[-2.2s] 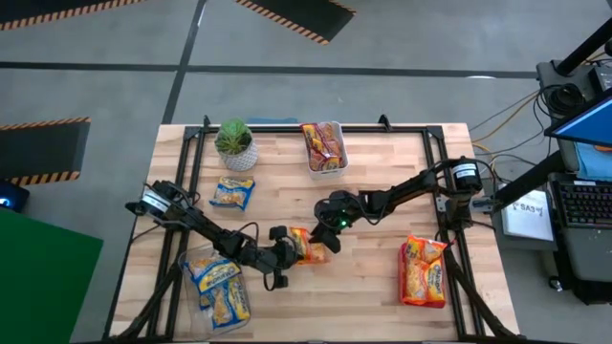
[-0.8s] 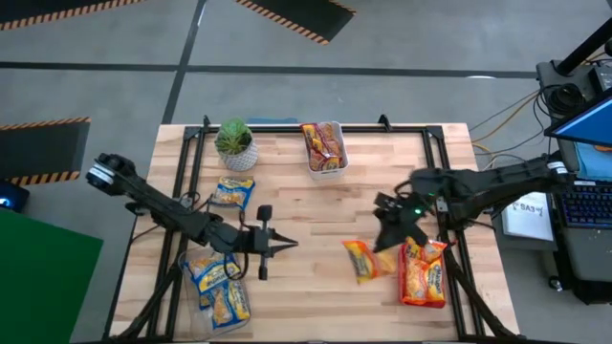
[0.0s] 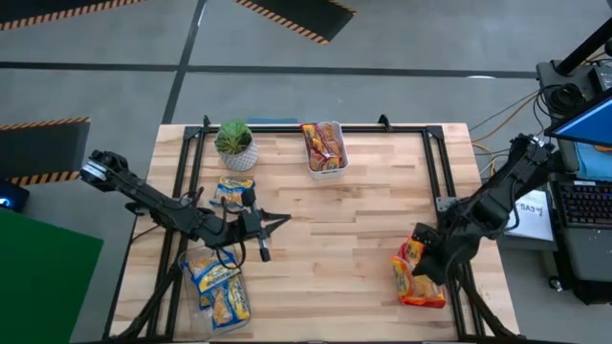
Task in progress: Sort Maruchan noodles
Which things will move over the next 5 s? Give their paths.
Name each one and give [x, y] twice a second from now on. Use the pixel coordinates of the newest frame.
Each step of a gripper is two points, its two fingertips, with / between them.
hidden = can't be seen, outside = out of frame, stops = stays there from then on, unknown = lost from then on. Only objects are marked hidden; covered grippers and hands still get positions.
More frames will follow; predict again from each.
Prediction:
robot's left gripper: [290, 216]/[290, 216] [289, 222]/[289, 222] [289, 222]/[289, 222] [289, 222]/[289, 222] [289, 222]/[289, 222] [289, 222]/[289, 222] [289, 222]/[289, 222] [289, 222]/[289, 222] [289, 222]/[289, 222] [288, 221]/[288, 221] [260, 206]/[260, 206]
robot's right gripper: [414, 276]/[414, 276] [427, 277]/[427, 277] [435, 267]/[435, 267] [433, 262]/[433, 261] [435, 256]/[441, 251] [423, 249]/[427, 246] [420, 269]/[420, 269] [417, 273]/[417, 273] [412, 264]/[412, 264] [374, 258]/[374, 257] [369, 221]/[369, 221]

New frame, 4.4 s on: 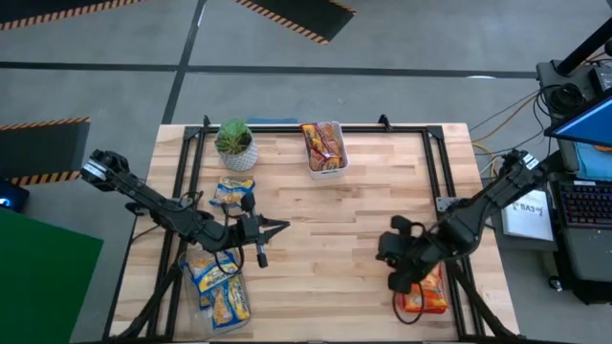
robot's left gripper: [289, 223]/[289, 223] [267, 206]/[267, 206] [251, 203]/[251, 203] [243, 197]/[247, 200] [233, 192]/[243, 198] [235, 196]/[242, 199] [245, 197]/[245, 197] [254, 197]/[254, 197] [262, 199]/[266, 203] [250, 191]/[265, 198] [251, 192]/[265, 199]
robot's right gripper: [379, 258]/[379, 258] [370, 230]/[370, 230] [354, 201]/[354, 200] [354, 198]/[354, 198] [356, 196]/[356, 196] [357, 195]/[357, 195] [357, 195]/[357, 195] [357, 196]/[357, 195] [360, 197]/[360, 197] [372, 194]/[372, 193] [372, 194]/[372, 194]

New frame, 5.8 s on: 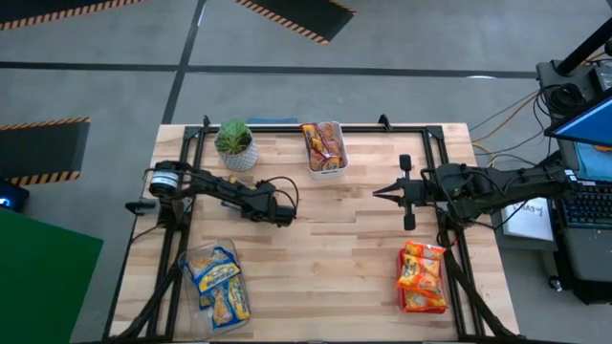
blue Maruchan noodle packet: [240, 195] [245, 195] [251, 199] [249, 215] [246, 232] [224, 271] [222, 283] [224, 289] [226, 293] stops
robot's left gripper: [250, 196]/[256, 200] [253, 201]/[254, 201] [257, 200]/[257, 200] [256, 206]/[256, 206] [251, 228]/[251, 228] [214, 270]/[214, 270] [207, 285]/[210, 294] [227, 283]/[228, 286] [226, 297]/[226, 297] [252, 263]/[252, 263] [268, 236]/[268, 236]
robot's right gripper: [372, 195]/[372, 195] [372, 195]/[372, 195] [373, 196]/[373, 196] [373, 196]/[373, 196] [373, 196]/[373, 196] [373, 196]/[373, 196] [373, 196]/[373, 196] [373, 196]/[373, 196] [373, 196]/[373, 196] [373, 207]/[373, 207] [375, 201]/[375, 201]

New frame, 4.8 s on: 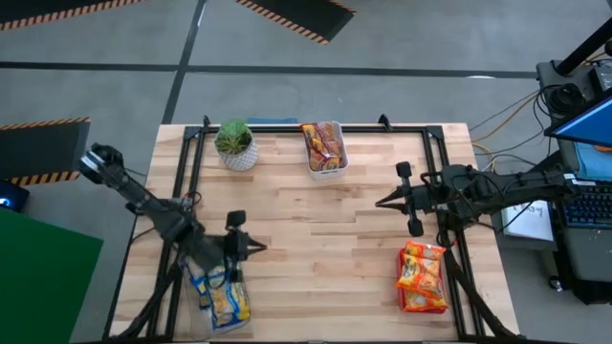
robot's left gripper: [266, 248]/[266, 248] [259, 224]/[259, 224] [244, 215]/[244, 215] [243, 212]/[243, 212] [243, 212]/[243, 212] stops
robot's right gripper: [375, 206]/[375, 206] [375, 198]/[375, 198] [375, 201]/[375, 201] [379, 201]/[379, 201] [392, 200]/[392, 200] [398, 200]/[398, 200] [393, 200]/[393, 200] [390, 193]/[390, 193] [390, 193]/[390, 193] [385, 198]/[385, 198] [385, 194]/[385, 194]

